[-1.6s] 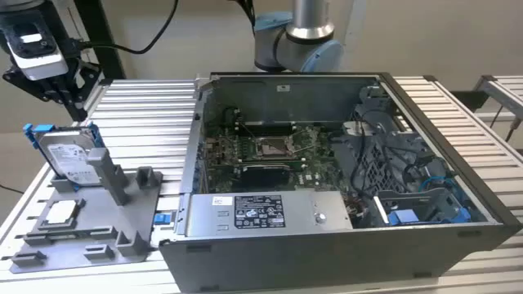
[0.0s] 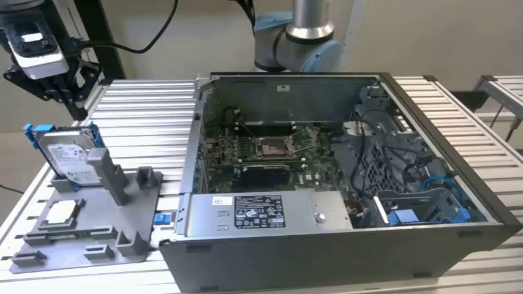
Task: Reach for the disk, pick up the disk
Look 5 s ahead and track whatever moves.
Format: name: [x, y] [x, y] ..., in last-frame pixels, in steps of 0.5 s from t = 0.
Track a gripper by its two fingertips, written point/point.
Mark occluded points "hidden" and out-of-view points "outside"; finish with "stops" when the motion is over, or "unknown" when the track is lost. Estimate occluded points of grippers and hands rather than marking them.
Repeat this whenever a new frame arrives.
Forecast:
gripper: [82, 121]/[82, 121] [78, 119]/[78, 119] [66, 121]/[66, 121] [55, 121]/[55, 121] [47, 122]/[47, 122] [44, 120]/[44, 120] [42, 119]/[42, 119] stops

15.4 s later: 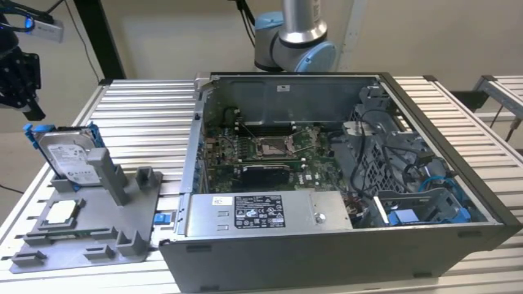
gripper: [38, 122]/[38, 122] [38, 122]/[38, 122] [38, 122]/[38, 122] [47, 102]/[20, 133] [47, 102]/[20, 133] [47, 102]/[20, 133] [47, 102]/[20, 133] [48, 104]/[21, 135] [50, 108]/[25, 139] [53, 111]/[28, 143] [55, 114]/[31, 146]

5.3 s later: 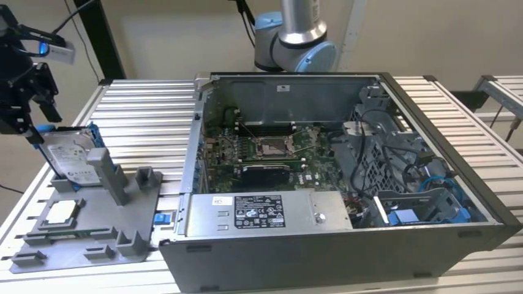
gripper: [57, 116]/[33, 148] [59, 120]/[36, 152] [62, 123]/[39, 155] [64, 127]/[42, 159] [66, 130]/[44, 162] [68, 134]/[47, 166] [71, 137]/[50, 169] stops

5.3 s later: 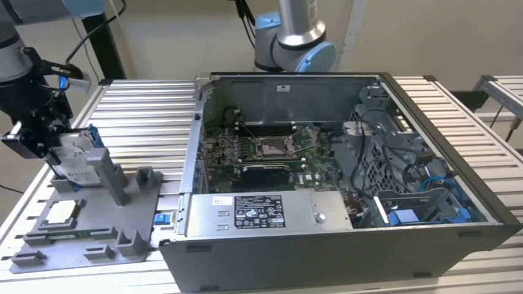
gripper: [72, 138]/[51, 169] [71, 137]/[51, 169] [72, 138]/[51, 170] [67, 154]/[63, 160] [66, 158]/[66, 158] stops

